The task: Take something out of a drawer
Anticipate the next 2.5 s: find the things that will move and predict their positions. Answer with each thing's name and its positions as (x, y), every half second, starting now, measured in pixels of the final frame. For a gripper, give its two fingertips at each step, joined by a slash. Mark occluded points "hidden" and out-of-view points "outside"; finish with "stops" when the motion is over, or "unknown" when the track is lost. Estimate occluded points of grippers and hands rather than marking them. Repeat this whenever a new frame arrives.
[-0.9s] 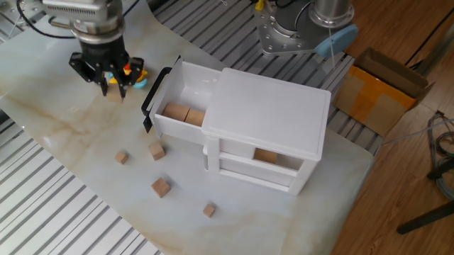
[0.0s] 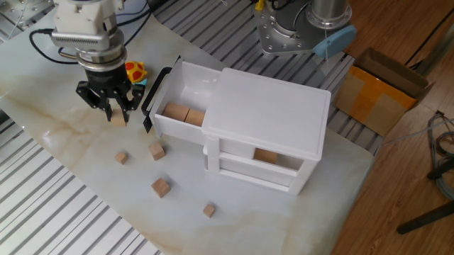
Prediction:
wooden block: (118, 118) (121, 120) (122, 121) (124, 117) (126, 111) (127, 108)
gripper: (119, 118)/(119, 118) (121, 119)/(121, 119) (123, 122)/(122, 122) (123, 119)/(123, 119) (128, 111)/(124, 111) (138, 109)/(117, 107)

